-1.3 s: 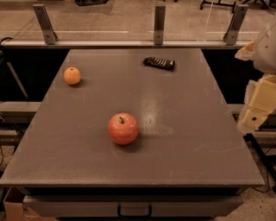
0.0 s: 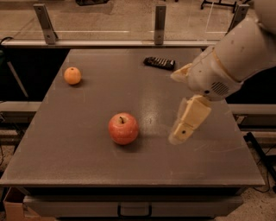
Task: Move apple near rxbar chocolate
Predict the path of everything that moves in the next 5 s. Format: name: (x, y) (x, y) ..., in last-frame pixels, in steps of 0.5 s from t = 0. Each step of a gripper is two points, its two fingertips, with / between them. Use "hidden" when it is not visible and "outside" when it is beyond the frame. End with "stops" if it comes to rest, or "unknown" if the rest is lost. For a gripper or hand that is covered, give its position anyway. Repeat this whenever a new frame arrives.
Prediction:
red apple: (123, 129) (123, 129) (123, 129) (123, 129) (123, 129) (165, 104) (180, 93) (183, 84) (188, 57) (192, 38) (190, 42)
robot gripper with yellow fingers: (173, 142)/(172, 76) (151, 150)/(153, 88) (129, 158)/(134, 99) (120, 148)/(125, 111) (116, 142)/(121, 115) (158, 115)/(163, 90) (172, 104)/(178, 79) (175, 95)/(180, 70) (181, 68)/(186, 45) (184, 48)/(189, 28) (181, 51)/(187, 33)

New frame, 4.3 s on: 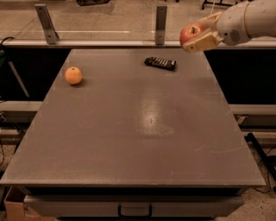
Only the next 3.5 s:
red apple: (193, 37) (190, 41) (188, 45) (185, 53) (185, 58) (185, 60) (185, 62) (185, 64)
robot gripper with yellow fingers: (185, 47)/(190, 26) (182, 50)/(188, 31) (180, 52)/(185, 36) (177, 59)/(183, 44) (176, 64)/(182, 49) (178, 69)/(182, 52) (179, 73)/(183, 54) (180, 76)/(183, 56)

